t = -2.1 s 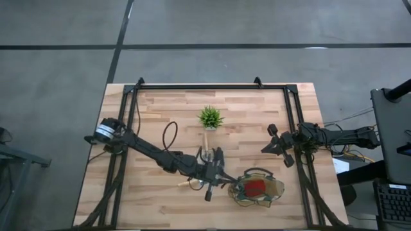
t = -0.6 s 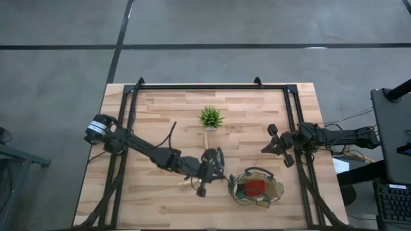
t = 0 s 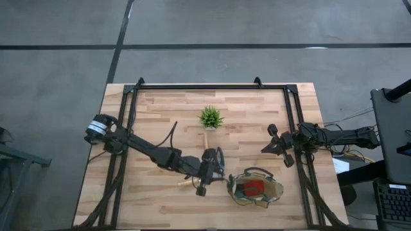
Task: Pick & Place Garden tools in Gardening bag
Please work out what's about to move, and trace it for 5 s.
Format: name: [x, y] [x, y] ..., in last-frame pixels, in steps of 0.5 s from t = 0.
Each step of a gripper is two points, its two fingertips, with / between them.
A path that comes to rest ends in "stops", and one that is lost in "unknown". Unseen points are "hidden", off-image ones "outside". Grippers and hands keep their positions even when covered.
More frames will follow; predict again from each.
robot's left gripper: [225, 174]/[224, 179] [218, 173]/[216, 181] [189, 166]/[189, 167] [173, 160]/[173, 160] [163, 155]/[163, 156] stops
robot's right gripper: [261, 152]/[261, 152] [261, 152]/[261, 152] [261, 152]/[261, 152] [263, 145]/[263, 145] [258, 133]/[258, 133] [239, 139]/[239, 139] [224, 145]/[226, 141] [219, 151]/[222, 145] [220, 153]/[222, 148] [220, 152]/[221, 150] [218, 149]/[218, 148]

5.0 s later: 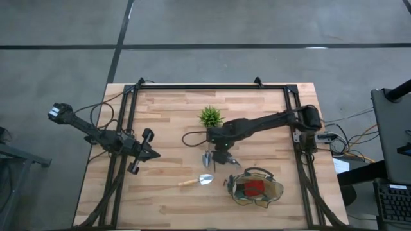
black-handled pruning shears: [225, 159] [232, 154] [259, 167] [275, 179] [276, 183] [273, 181] [268, 178] [269, 181] [272, 186] stops
robot's right gripper: [218, 149]/[218, 148] [226, 140]/[226, 139] [255, 153]/[255, 152] [266, 165]/[267, 164] [272, 177]/[272, 175] [268, 171]/[268, 169] [264, 168]/[264, 166] [259, 172]/[259, 170] [270, 181]/[270, 179] stops

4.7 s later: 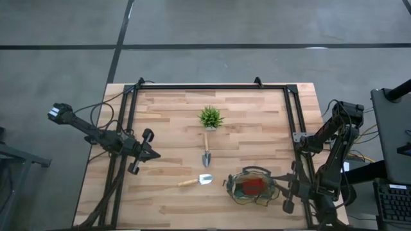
black-handled pruning shears: [271, 186] [267, 186] [259, 185] [256, 184] [255, 184] [255, 184] hidden [255, 185] [256, 187] stops
robot's right gripper: [269, 182]/[270, 178] [269, 184]/[270, 178] [267, 185]/[268, 180] [257, 182]/[257, 178] [252, 190]/[251, 183] [253, 187]/[252, 181] [248, 185]/[248, 185] [251, 181]/[251, 181] [253, 201]/[253, 200] [253, 209]/[252, 206] [254, 218]/[252, 211]

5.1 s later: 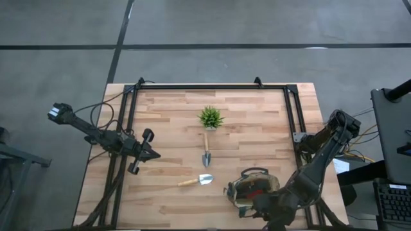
robot's right gripper: [254, 218]/[252, 211] outside/[257, 229] [250, 196]/[248, 188] [248, 187]/[247, 180] [249, 188]/[249, 183] [256, 189]/[257, 182] [255, 187]/[255, 183] [252, 179]/[252, 179] [255, 189]/[255, 187] [258, 195]/[258, 185] [257, 193]/[256, 183]

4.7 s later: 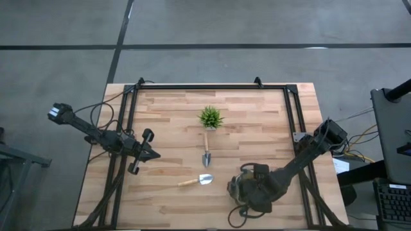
green and tan gardening bag: [252, 188] [252, 188] [250, 188] [248, 188] [247, 188] [247, 187] [247, 185] [243, 182] [239, 179] stops
green-handled tool with wrist strap: [232, 185] [231, 184] [229, 185] [227, 187] [227, 184] [227, 179] [227, 173] [222, 171] [216, 170] stops
robot's right gripper: [258, 195]/[257, 184] [255, 190]/[255, 185] [250, 182]/[250, 182] [252, 185]/[252, 184] [246, 189]/[245, 180] [245, 191]/[244, 181] [243, 185]/[243, 183] [243, 177]/[243, 175] [240, 172]/[240, 170] [242, 173]/[242, 171] [238, 173]/[238, 171]

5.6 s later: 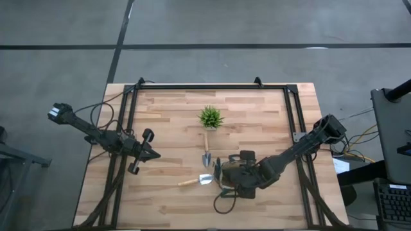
black-handled pruning shears: hidden hidden hidden hidden [240, 172] [248, 173] [255, 173] stops
robot's right gripper: [237, 173]/[237, 173] [231, 177]/[231, 171] [230, 173]/[230, 172] [229, 168]/[229, 167] [233, 165]/[233, 164] [246, 168]/[246, 167] [255, 174]/[255, 173] [256, 168]/[257, 167] [255, 168]/[256, 166] [253, 173]/[255, 170] [256, 175]/[256, 173]

